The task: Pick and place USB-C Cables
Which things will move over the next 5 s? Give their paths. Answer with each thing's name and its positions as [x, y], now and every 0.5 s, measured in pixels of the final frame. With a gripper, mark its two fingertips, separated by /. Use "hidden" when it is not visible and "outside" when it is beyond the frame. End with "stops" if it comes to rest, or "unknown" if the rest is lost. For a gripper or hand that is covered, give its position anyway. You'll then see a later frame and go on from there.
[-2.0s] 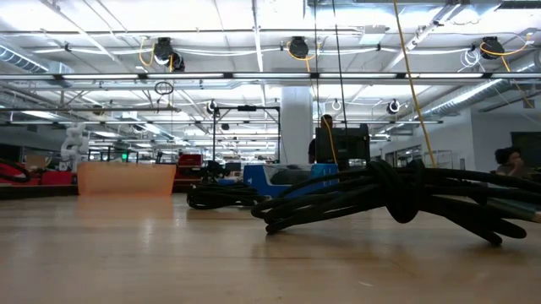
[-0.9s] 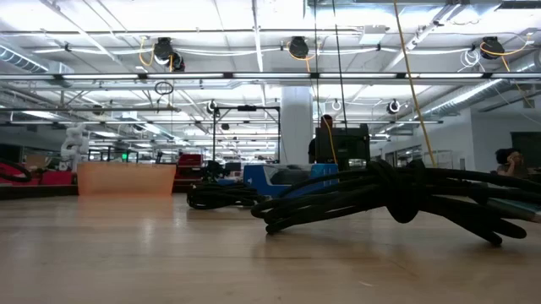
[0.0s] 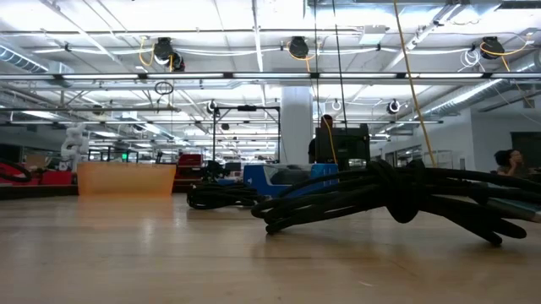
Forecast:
knotted black USB-C cable bundle: [399, 202] [399, 202] [399, 202] [399, 202] [399, 201] [400, 200] [396, 200] [391, 184] [383, 101] [375, 12] [392, 3]
robot's right gripper: outside outside [418, 36]/[415, 42] [424, 123]/[413, 129] [431, 224]/[412, 221] [423, 256]/[407, 246] [416, 252]/[410, 248] [415, 250]/[412, 248] [400, 139]/[398, 140] [381, 11]/[380, 15] outside/[375, 2]

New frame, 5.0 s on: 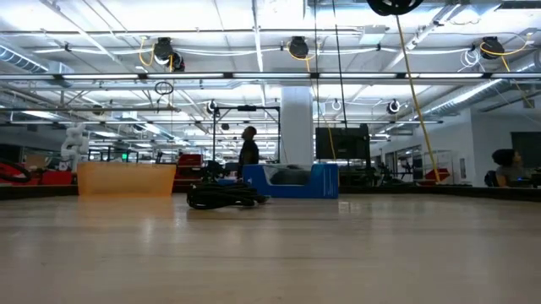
knotted black USB-C cable bundle: [392, 3] hidden [362, 2] [352, 3] [336, 5] [326, 6] stops
robot's right gripper: outside/[375, 2] outside outside outside outside outside stops

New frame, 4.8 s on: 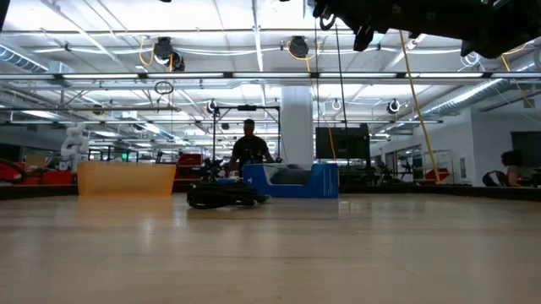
knotted black USB-C cable bundle: [325, 6] [325, 6] [324, 6] [305, 4] [273, 3] [206, 6] [170, 8] [153, 6] [135, 3] hidden [105, 12]
robot's left gripper: outside outside outside outside outside outside outside outside outside outside [150, 15]/[150, 15]
robot's right gripper: outside outside outside outside/[314, 3] outside/[314, 4] outside/[317, 9] outside/[318, 14] [320, 6]/[318, 14] [319, 12]/[319, 13] stops

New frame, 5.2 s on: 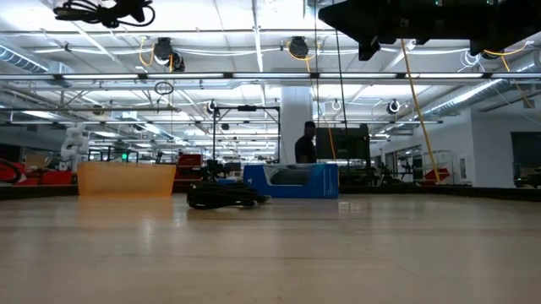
knotted black USB-C cable bundle: [105, 12] [108, 28] [114, 55] [119, 81] [119, 117] [120, 143] [122, 162] [124, 177] stops
robot's left gripper: [145, 24]/[145, 23] [141, 41]/[141, 41] [146, 70]/[147, 70] [144, 90]/[145, 90] [141, 130]/[141, 130] [147, 151]/[147, 151] [148, 167]/[148, 167] [148, 179]/[148, 180] [146, 179]/[147, 180] [144, 180]/[146, 180] [140, 179]/[145, 182]
robot's right gripper: [319, 15]/[319, 15] [319, 15]/[319, 15] [319, 20]/[319, 20] [319, 23]/[319, 23] stops

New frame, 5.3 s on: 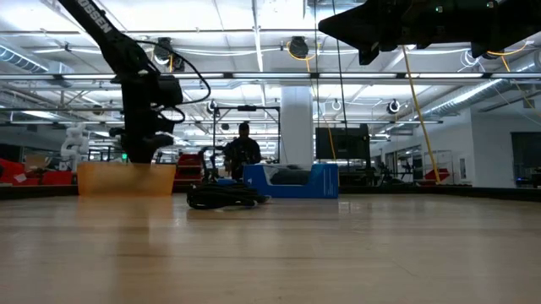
robot's left gripper: [141, 171]/[147, 173] [135, 141]/[141, 143] [117, 115]/[124, 115] [105, 105]/[110, 104] [113, 70]/[115, 65] [98, 35]/[92, 24] outside outside outside outside outside
robot's right gripper: [319, 26]/[319, 26] [319, 26]/[319, 26] [319, 26]/[319, 26] [319, 26]/[319, 26] [319, 26]/[319, 26] [319, 26]/[319, 26] [319, 26]/[319, 26] [319, 26]/[319, 26] [321, 9]/[321, 9] outside outside

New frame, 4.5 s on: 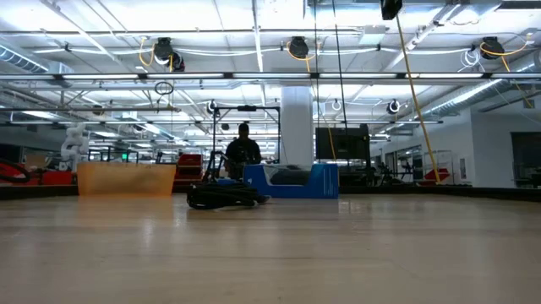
robot's left gripper: outside outside outside outside [210, 40]/[210, 40] [218, 120]/[216, 119] [208, 151]/[204, 151] [225, 178]/[214, 180] [226, 193]/[211, 200] [226, 195]/[212, 203] [217, 203]/[206, 209]

